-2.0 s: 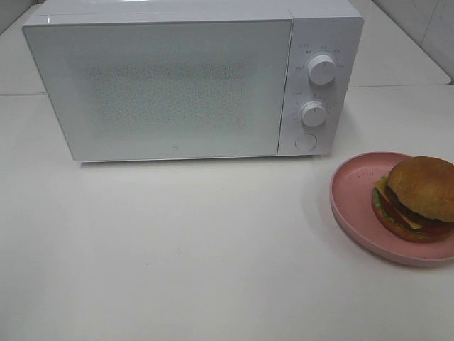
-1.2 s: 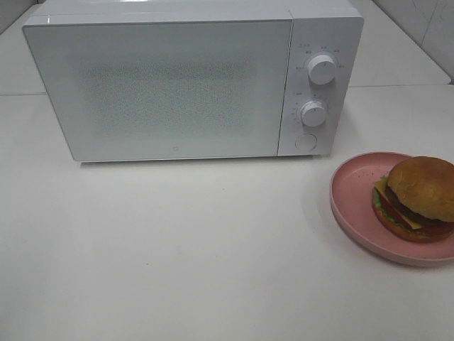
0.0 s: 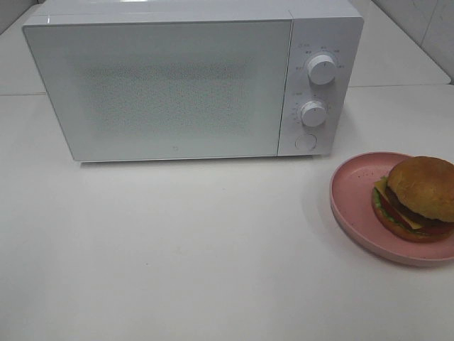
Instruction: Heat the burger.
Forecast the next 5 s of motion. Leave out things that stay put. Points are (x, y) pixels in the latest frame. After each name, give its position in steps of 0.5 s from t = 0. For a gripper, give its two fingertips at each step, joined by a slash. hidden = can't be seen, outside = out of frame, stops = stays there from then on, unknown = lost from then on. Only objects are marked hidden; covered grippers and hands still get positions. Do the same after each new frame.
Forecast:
right gripper: outside outside outside outside outside (297, 178)/(291, 135) (299, 181)/(293, 140) (304, 172)/(301, 141) (289, 145)/(292, 134) (280, 139)/(283, 134) (277, 137)/(279, 133)

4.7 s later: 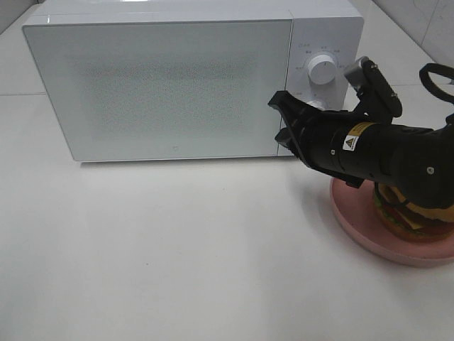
right gripper: (277, 139)/(279, 134) (277, 136)/(279, 132) (277, 134)/(278, 131) (283, 140)/(284, 136) (293, 145)/(294, 141) (300, 141)/(301, 138) (301, 142)/(302, 139) (299, 146)/(299, 142) (305, 143)/(306, 140) stops

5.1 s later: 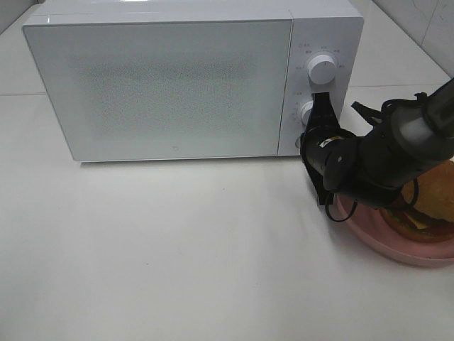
white microwave door: (166, 91) (166, 91) (165, 97) (128, 146) (114, 155) (101, 165) (88, 174) stops
right gripper: (303, 143)/(304, 140) (303, 143)/(304, 140) (304, 143)/(304, 139) (302, 143)/(303, 139) (311, 151)/(313, 145) (319, 158)/(322, 150) (328, 166)/(332, 156) (332, 202)/(354, 185) (324, 210)/(365, 188) (324, 221)/(364, 201) (328, 231)/(362, 212)

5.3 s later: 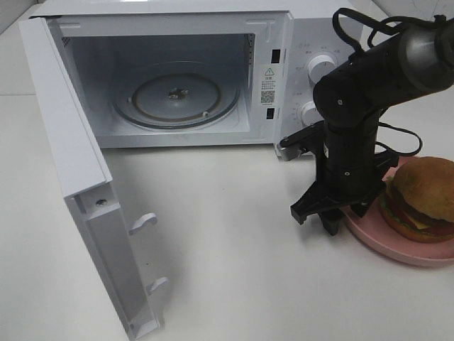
pink plate: (406, 210) (404, 193) (404, 197) (400, 203) (364, 216) (315, 222) (302, 212) (260, 199) (219, 177) (195, 149) (177, 125)
burger: (423, 199) (419, 180) (418, 182) (414, 186) (384, 192) (322, 190) (309, 179) (264, 164) (224, 144) (202, 119) (184, 96)
right gripper: (333, 235)/(360, 216) (353, 227)/(362, 215) (353, 231)/(361, 219) (350, 238)/(359, 226) (336, 257)/(342, 246) (307, 281)/(311, 269) (301, 269)/(305, 257) (280, 249)/(283, 238) (255, 221)/(257, 211) (235, 190)/(238, 180) (217, 160)/(219, 152)

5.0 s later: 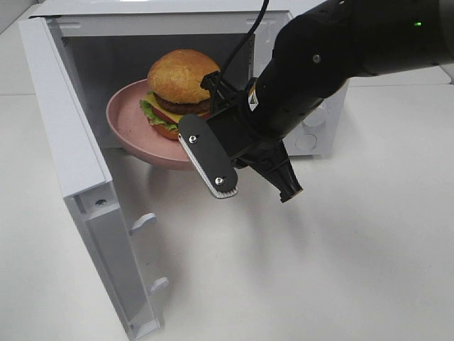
pink plate: (176, 123) (176, 111) (178, 100) (187, 94) (190, 99) stops
burger: (183, 94) (184, 85) (186, 77) (195, 72) (197, 77) stops
right gripper: (216, 158)/(218, 150) (205, 143)/(207, 135) (197, 128)/(198, 121) (195, 123)/(197, 115) (190, 131)/(198, 119) (184, 145)/(210, 120) (186, 144)/(220, 121) (190, 147)/(231, 126) (206, 168)/(251, 148) (237, 192)/(284, 170) (308, 179)/(358, 157)

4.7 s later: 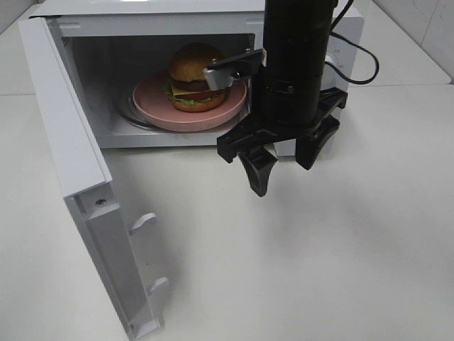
white microwave door: (88, 174) (88, 174) (88, 174) (88, 174) (88, 174) (88, 174) (88, 174) (88, 174) (88, 174) (88, 174) (97, 170)
right gripper: (261, 196)/(307, 169) (340, 168)/(392, 148) outside outside outside outside outside outside outside outside outside

